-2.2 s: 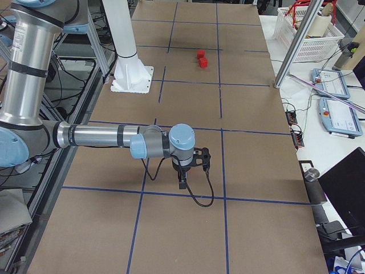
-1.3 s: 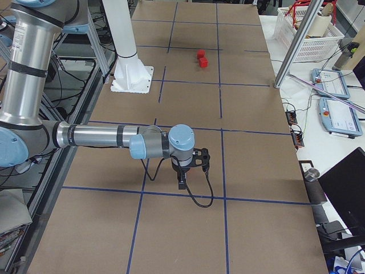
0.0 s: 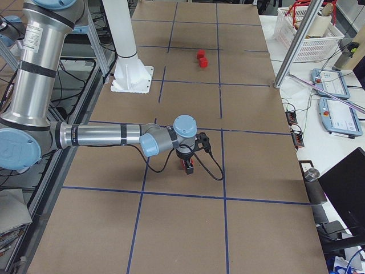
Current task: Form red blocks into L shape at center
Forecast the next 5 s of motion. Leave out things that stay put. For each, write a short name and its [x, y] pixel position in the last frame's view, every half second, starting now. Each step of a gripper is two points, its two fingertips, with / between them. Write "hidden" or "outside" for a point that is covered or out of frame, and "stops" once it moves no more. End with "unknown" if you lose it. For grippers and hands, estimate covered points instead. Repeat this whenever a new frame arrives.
red block: [186, 163] [186, 163] [186, 163] [186, 163] [186, 163] [189, 143] [189, 112] [185, 83] [185, 77] stops
robot's right gripper: [182, 155]/[188, 171] [185, 150]/[191, 164] [185, 151]/[191, 164] [183, 155]/[190, 169] [183, 159]/[188, 168] [187, 143]/[191, 151] [187, 106]/[189, 113] [183, 80]/[183, 87] [183, 73]/[183, 79] stops

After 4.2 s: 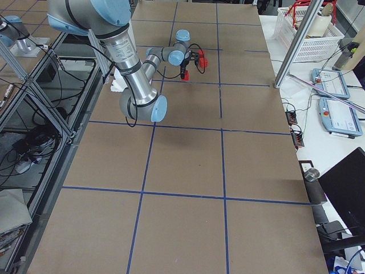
robot's left gripper: outside outside outside outside outside outside [207, 0]/[206, 4] [207, 16]/[209, 20] [198, 41]/[202, 46] [199, 52]/[204, 59] [200, 54]/[205, 61]
robot's right gripper: [184, 73]/[183, 79] [184, 74]/[183, 79] [183, 75]/[182, 80] [183, 76]/[182, 81] [184, 74]/[183, 82] [184, 71]/[183, 80] [188, 65]/[186, 75] [198, 65]/[196, 76] [203, 78]/[204, 90] [202, 84]/[203, 96] [201, 84]/[202, 96]

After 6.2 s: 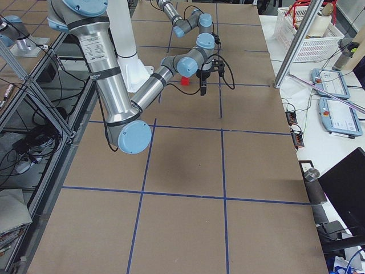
robot's left gripper: [201, 58]/[205, 64] [202, 60]/[205, 64] [204, 65]/[205, 70] [203, 73]/[204, 78] [196, 76]/[197, 81] [195, 77]/[195, 82] [195, 77]/[195, 82] [193, 77]/[193, 82] [190, 77]/[190, 82] [188, 76]/[188, 83] [190, 70]/[190, 79]

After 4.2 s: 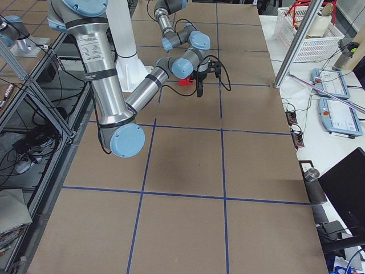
robot's left gripper: [189, 77]/[189, 82] [188, 75]/[187, 83] [193, 66]/[193, 74] [202, 51]/[200, 58] [204, 46]/[202, 54] [203, 48]/[201, 56] [201, 50]/[199, 57] [201, 51]/[199, 58] [200, 53]/[199, 58] [200, 54]/[200, 59] [195, 60]/[198, 64]

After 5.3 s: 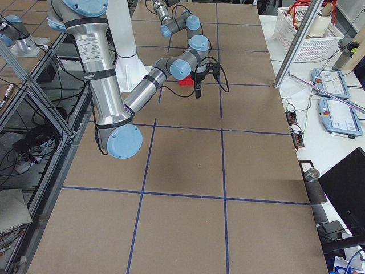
robot's left gripper: [189, 64]/[195, 66] [184, 68]/[191, 68] [182, 71]/[189, 72] [182, 72]/[189, 73] [182, 74]/[190, 74] [183, 75]/[190, 75] [184, 75]/[191, 75] [184, 75]/[191, 75] [182, 75]/[193, 75] [182, 73]/[194, 73] [183, 63]/[196, 63]

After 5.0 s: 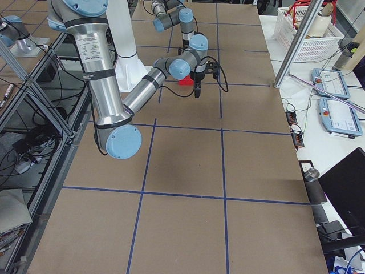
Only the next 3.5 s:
robot's left gripper: [183, 63]/[196, 63] [186, 46]/[197, 49] [193, 29]/[199, 34] [201, 4]/[202, 10] outside stops
robot's right gripper: [196, 85]/[197, 97] [199, 94]/[199, 107] [200, 114]/[203, 129] [194, 133]/[197, 151] [189, 139]/[192, 158] [184, 146]/[186, 164] [178, 153]/[180, 172] [178, 155]/[179, 174]

